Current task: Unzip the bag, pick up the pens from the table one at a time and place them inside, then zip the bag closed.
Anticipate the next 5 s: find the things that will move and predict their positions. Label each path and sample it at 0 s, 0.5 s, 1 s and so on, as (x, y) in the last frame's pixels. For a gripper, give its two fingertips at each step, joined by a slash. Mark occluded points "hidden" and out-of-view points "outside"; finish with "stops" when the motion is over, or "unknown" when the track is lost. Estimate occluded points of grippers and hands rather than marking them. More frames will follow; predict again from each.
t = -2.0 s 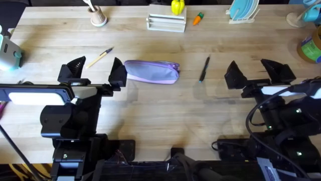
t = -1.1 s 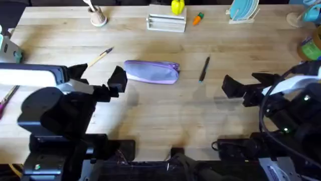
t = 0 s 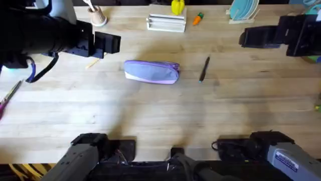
robot's left gripper: (79, 33)/(111, 40) (105, 39)/(122, 62) (118, 50)/(125, 75) (129, 52)/(129, 76) (134, 54)/(135, 75) (134, 53)/(135, 74) (134, 63)/(134, 64) stops
robot's right gripper: (243, 39)/(271, 40) (219, 42)/(239, 45) (208, 49)/(224, 53) (201, 51)/(213, 58) (201, 48)/(212, 56) (201, 47)/(212, 56) (195, 53)/(207, 62) (181, 58)/(193, 67) (177, 59)/(187, 69) (166, 56)/(176, 66) (163, 56)/(171, 66)

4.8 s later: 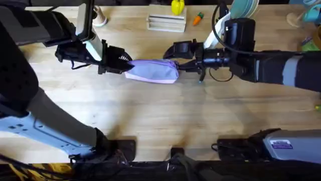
robot's right gripper: (165, 55)/(174, 65) (163, 56)/(171, 66) (151, 43)/(159, 55) (151, 48)/(162, 61) (150, 35)/(169, 41) (180, 35)/(205, 32) (180, 55)/(206, 48) (163, 78)/(187, 70) (161, 82)/(183, 76) (160, 79)/(177, 75) (159, 76)/(173, 74)

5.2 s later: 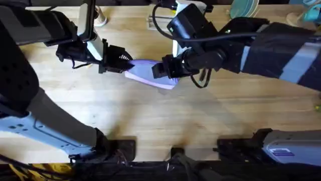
purple zippered pencil bag: (151, 74) (151, 74) (151, 74) (151, 73) (151, 72) (151, 71) (150, 66) stops
robot's right gripper: (160, 74)/(173, 72) (164, 73)/(172, 72) (168, 72)/(168, 72) (169, 71)/(169, 71) (168, 62)/(168, 62) (167, 58)/(167, 58) (152, 50)/(152, 50) (127, 54)/(127, 54) (117, 57)/(117, 57) (109, 58)/(123, 52) (124, 44)/(141, 29)

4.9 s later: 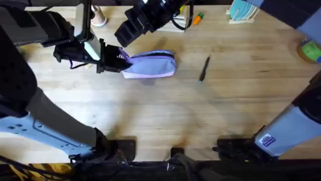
robot's left gripper: (133, 62)/(133, 62) (133, 51)/(134, 73) (117, 43)/(121, 65) (108, 37)/(114, 60) stops
robot's right gripper: (123, 42)/(142, 31) (128, 48)/(139, 27) (147, 56)/(150, 30) (148, 54)/(149, 27) (148, 50)/(149, 32) (147, 48)/(147, 48) (148, 54)/(148, 54) (150, 55)/(150, 55) (144, 66)/(144, 66) (143, 69)/(143, 68) (142, 78)/(144, 62)

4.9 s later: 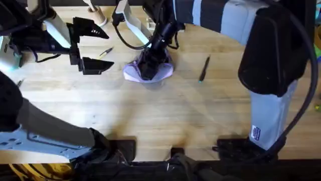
robot's right gripper: (142, 78)/(144, 62) (143, 78)/(144, 63) (148, 71)/(150, 52) (169, 49)/(174, 23) (195, 53)/(203, 29) (211, 52)/(227, 35) (205, 54)/(227, 58) (204, 53)/(226, 61) (199, 62)/(219, 71) (208, 65)/(214, 68) (211, 66)/(211, 66)

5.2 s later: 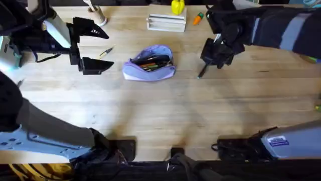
black pen: (206, 66) (178, 31) (160, 48) (149, 61) (148, 66) (149, 66) stops
robot's left gripper: (108, 37)/(114, 60) (108, 37)/(114, 60) (108, 37)/(114, 60) (108, 37)/(114, 60) (108, 36)/(114, 60) (108, 36)/(114, 60) (108, 36)/(113, 60) (103, 39)/(109, 60) (92, 36)/(106, 51) (97, 52)/(110, 63) (98, 51)/(110, 61)
robot's right gripper: (210, 61)/(210, 62) (176, 24)/(176, 24) (148, 43)/(148, 43) (150, 63)/(150, 63) (150, 68)/(150, 68) (152, 79)/(149, 58) (149, 75)/(149, 53) (151, 51)/(160, 29) (158, 34)/(175, 29) (159, 27)/(176, 23) (159, 27)/(176, 23)

